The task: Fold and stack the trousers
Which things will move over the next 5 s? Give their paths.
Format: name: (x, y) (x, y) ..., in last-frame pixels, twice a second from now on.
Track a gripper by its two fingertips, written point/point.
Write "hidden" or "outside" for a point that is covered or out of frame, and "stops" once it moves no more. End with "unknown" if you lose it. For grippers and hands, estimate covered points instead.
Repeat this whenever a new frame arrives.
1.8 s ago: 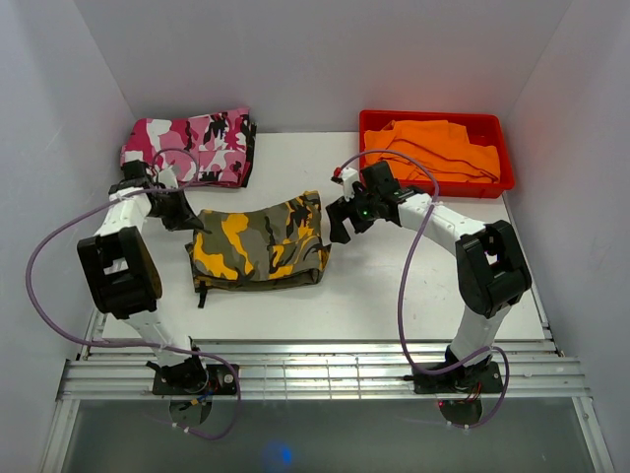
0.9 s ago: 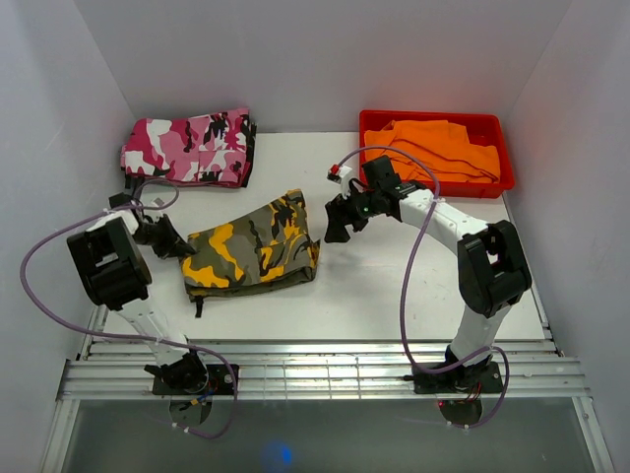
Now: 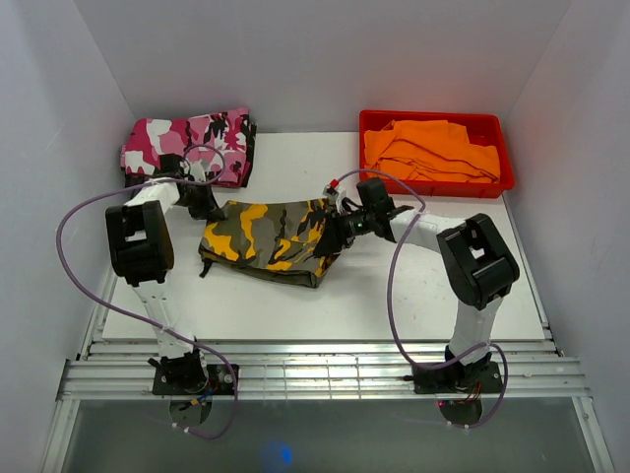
yellow camouflage trousers: (270, 240) (258, 245) (256, 247) (257, 249) (259, 253) (259, 254) (259, 254) (261, 253) (264, 251) (265, 249) (267, 247)
robot's left gripper: (223, 217)/(223, 217) (203, 222)/(203, 222) (191, 228)/(205, 221) (197, 221)/(204, 219) (200, 268)/(201, 268) (180, 222)/(189, 217) (211, 226)/(217, 218) (168, 192)/(188, 183) (143, 224)/(160, 209) (155, 241)/(169, 224) (167, 259)/(177, 238)
robot's right gripper: (313, 253)/(316, 250) (306, 263)/(307, 263) (301, 260)/(307, 256) (292, 264)/(297, 259) (298, 289)/(303, 285) (301, 258)/(307, 243) (304, 230)/(315, 225) (320, 220)/(335, 203) (241, 276)/(246, 247) (241, 284)/(244, 257) (240, 263)/(241, 260)

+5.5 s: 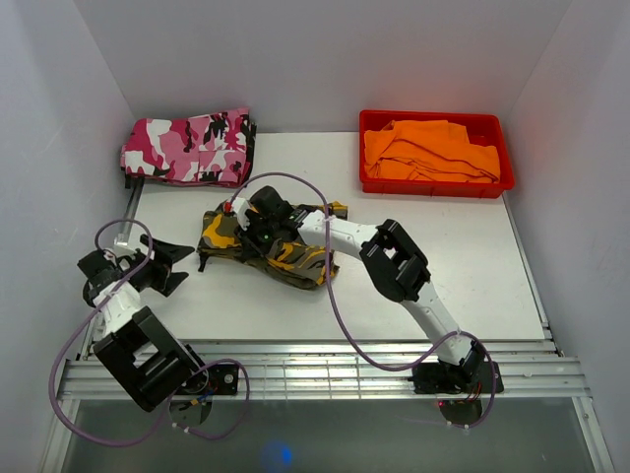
yellow camouflage trousers: (275, 243) (273, 248) (270, 251) (272, 257) (285, 243) (302, 218) (287, 184) (265, 148) (243, 112) (216, 113) (184, 126)
robot's left gripper: (188, 272)/(193, 248) (211, 269)/(219, 244) (220, 263)/(227, 239) (224, 253)/(228, 241) (229, 244)/(230, 242) (274, 185)/(276, 185) (271, 120)/(274, 120) (240, 92)/(243, 91) (217, 86)/(220, 85) (170, 110)/(173, 108) (131, 129)/(134, 127)
robot's right gripper: (244, 257)/(245, 254) (237, 260)/(239, 258) (233, 263)/(235, 261) (229, 263)/(231, 262) (244, 272)/(253, 259) (337, 223)/(353, 211) (345, 229)/(362, 215) (345, 230)/(363, 217) (345, 231)/(362, 218) (344, 234)/(361, 222) (345, 235)/(362, 224)

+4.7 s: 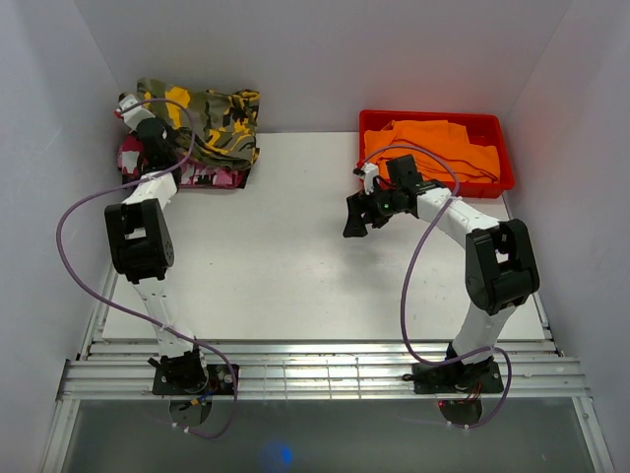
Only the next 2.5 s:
yellow camouflage trousers: (201, 124) (173, 128) (186, 133) stops
robot's left gripper: (157, 121)/(159, 119) (132, 130)/(134, 128) (125, 146)/(142, 130) (106, 164)/(132, 149) (146, 230)/(173, 226) (177, 247)/(203, 250)
robot's right gripper: (344, 234)/(361, 223) (345, 235)/(362, 223) (347, 237)/(364, 226) (363, 225)/(381, 212) (399, 237)/(420, 227) (404, 264)/(426, 254)

